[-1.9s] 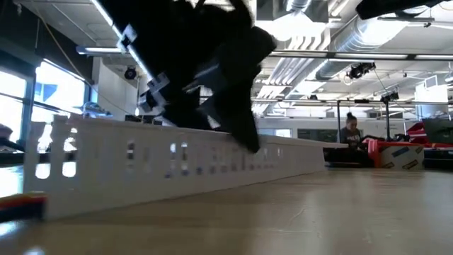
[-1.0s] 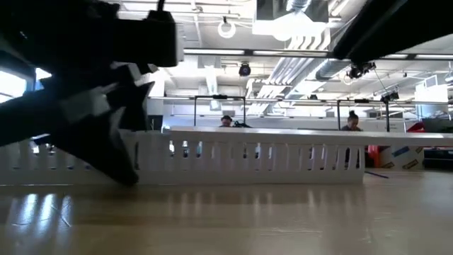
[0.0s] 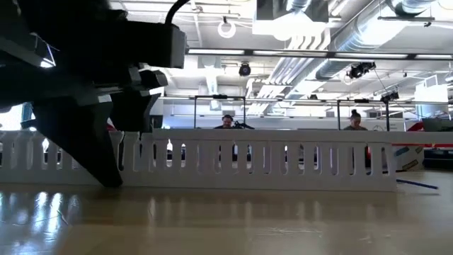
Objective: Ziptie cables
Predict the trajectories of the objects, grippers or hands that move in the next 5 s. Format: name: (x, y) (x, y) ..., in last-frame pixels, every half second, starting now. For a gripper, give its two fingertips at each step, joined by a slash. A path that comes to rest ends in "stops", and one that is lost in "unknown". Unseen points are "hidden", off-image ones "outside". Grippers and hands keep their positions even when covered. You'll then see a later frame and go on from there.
white slotted cable duct: (188, 161) (186, 147) (180, 147) (168, 159) (173, 160) (198, 160) (185, 159) (193, 160) (201, 159) (209, 156) (218, 160)
long white duct cover: (344, 136) (338, 131) (327, 132) (314, 137) (311, 137) (345, 137) (328, 137) (311, 136) (303, 136) (324, 137) (313, 136)
multicolored cable bundle: (173, 175) (171, 159) (164, 159) (152, 174) (156, 174) (182, 174) (169, 174) (177, 174) (185, 173) (192, 170) (202, 174)
robot's left gripper: (133, 178)/(106, 202) (158, 172)/(137, 190) (157, 129)/(134, 136) (80, 141)/(33, 152) (82, 168)/(52, 184) (108, 168)/(90, 178) (89, 172)/(64, 185) (104, 173)/(80, 183) (119, 167)/(99, 178) (138, 169)/(123, 178) (129, 171)/(107, 182)

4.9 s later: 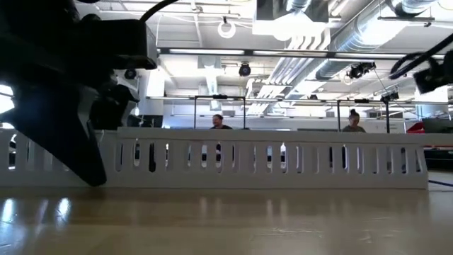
white slotted cable duct: (216, 160) (226, 159) (219, 159) (212, 159) (214, 159) (218, 159) (219, 159) (216, 159) (210, 159) (213, 158) (217, 156)
long white duct cover: (313, 136) (311, 135) (282, 135) (252, 135) (253, 135) (261, 136) (262, 136) (250, 135) (255, 136) (250, 135) (242, 132)
multicolored cable bundle: (200, 174) (211, 174) (203, 174) (195, 174) (197, 174) (201, 174) (202, 174) (199, 174) (193, 174) (195, 172) (199, 171)
robot's left gripper: (126, 171)/(103, 183) (158, 174)/(143, 184) (143, 153)/(115, 161) (57, 128)/(6, 140) (16, 171)/outside (60, 124)/(21, 135) (87, 158)/(53, 174) (67, 171)/(29, 186) (71, 170)/(40, 183) (69, 171)/(28, 187) (73, 166)/(47, 174)
robot's right gripper: outside (447, 167)/(447, 167) outside outside outside outside outside (441, 168)/(441, 168) (423, 166)/(423, 166) (446, 168)/(446, 168) (442, 169)/(442, 169)

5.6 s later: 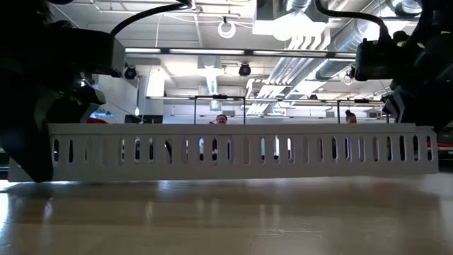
white slotted cable duct: (223, 154) (226, 158) (229, 159) (238, 159) (248, 159) (258, 159) (270, 159) (286, 159) (289, 159) (285, 158) (281, 158)
long white duct cover: (232, 129) (227, 134) (214, 135) (220, 136) (232, 137) (244, 138) (255, 138) (268, 139) (273, 139) (271, 139) (268, 139)
multicolored cable bundle: (205, 169) (208, 173) (211, 174) (216, 173) (222, 172) (228, 171) (239, 172) (248, 172) (251, 172) (248, 171) (245, 171)
robot's left gripper: (85, 168)/(62, 175) (75, 170)/(36, 180) (73, 120)/(40, 112) outside (69, 153)/(69, 153) (64, 148)/(64, 148) (91, 146)/(91, 146) (93, 151)/(93, 151) (106, 156)/(106, 156) (103, 159)/(103, 159) (87, 149)/(87, 149)
robot's right gripper: (386, 159)/(386, 159) (420, 172)/(420, 172) outside outside outside outside (425, 175)/(426, 175) (434, 153)/(434, 153) outside outside outside

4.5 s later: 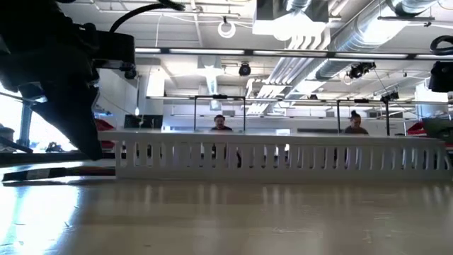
white slotted cable duct: (285, 158) (281, 158) (278, 158) (275, 159) (275, 159) (277, 159) (282, 159) (294, 159) (294, 158) (297, 158) (300, 158)
long white duct cover: (271, 139) (268, 139) (264, 139) (261, 139) (260, 139) (263, 139) (267, 139) (278, 139) (279, 140) (284, 139) (288, 138)
multicolored cable bundle: (248, 171) (245, 171) (242, 171) (239, 171) (237, 171) (239, 171) (242, 171) (254, 171) (263, 170) stops
robot's left gripper: (103, 159)/(103, 159) (87, 149)/(87, 149) (87, 155)/(87, 155) (85, 157)/(85, 157) (89, 155)/(89, 155) (90, 155)/(90, 155) (90, 155)/(90, 155) (121, 155)/(121, 155) (101, 163)/(101, 163) stops
robot's right gripper: outside outside (447, 120)/(430, 115) (437, 162)/(398, 151) (424, 165)/(385, 155) (432, 166)/(393, 157) (443, 167)/(405, 159) (449, 167)/(411, 160) (450, 161)/(408, 153) outside/(413, 158) outside/(421, 160)

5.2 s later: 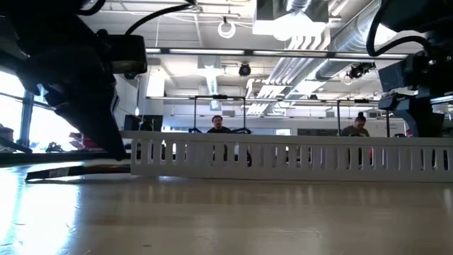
long white duct cover: (290, 138) (287, 139) (284, 140) (281, 140) (282, 140) (285, 140) (285, 140) (288, 140) (292, 140) (296, 139) (298, 139)
robot's left gripper: (130, 155)/(130, 155) (97, 163)/(97, 163) (92, 159)/(92, 159) (90, 131)/(90, 131) (93, 136)/(93, 136) (91, 137)/(91, 137) (119, 145)/(119, 145) (92, 157)/(92, 157) (125, 147)/(125, 147) (145, 149)/(145, 149) (114, 150)/(114, 150)
robot's right gripper: outside/(423, 161) outside/(427, 150) outside/(442, 163) outside/(435, 167) outside/(424, 166) outside/(428, 167) outside/(426, 167) outside/(428, 168) outside/(430, 168) outside/(433, 169) outside/(428, 168)

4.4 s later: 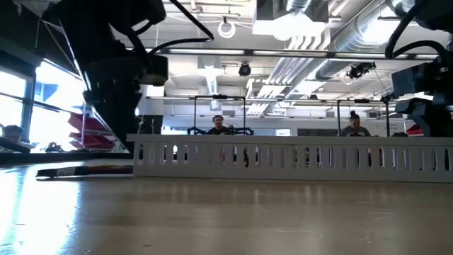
multicolored cable bundle: (270, 170) (273, 169) (276, 168) stops
robot's left gripper: (141, 150)/(141, 150) (114, 150)/(114, 150) (146, 142)/(146, 142) (137, 143)/(137, 143) (142, 142)/(142, 142) (119, 111)/(120, 111) (114, 65)/(114, 65) (108, 60)/(108, 60) (118, 80)/(118, 80) (116, 83)/(116, 83) (117, 66)/(117, 66)
robot's right gripper: outside/(431, 169) outside/(428, 168) outside/(434, 170) outside/(432, 169) outside/(435, 167) outside/(430, 119) (420, 21)/(408, 34) (398, 3)/(397, 4) (387, 3)/(387, 3) (359, 53)/(358, 53) (356, 52)/(355, 52)

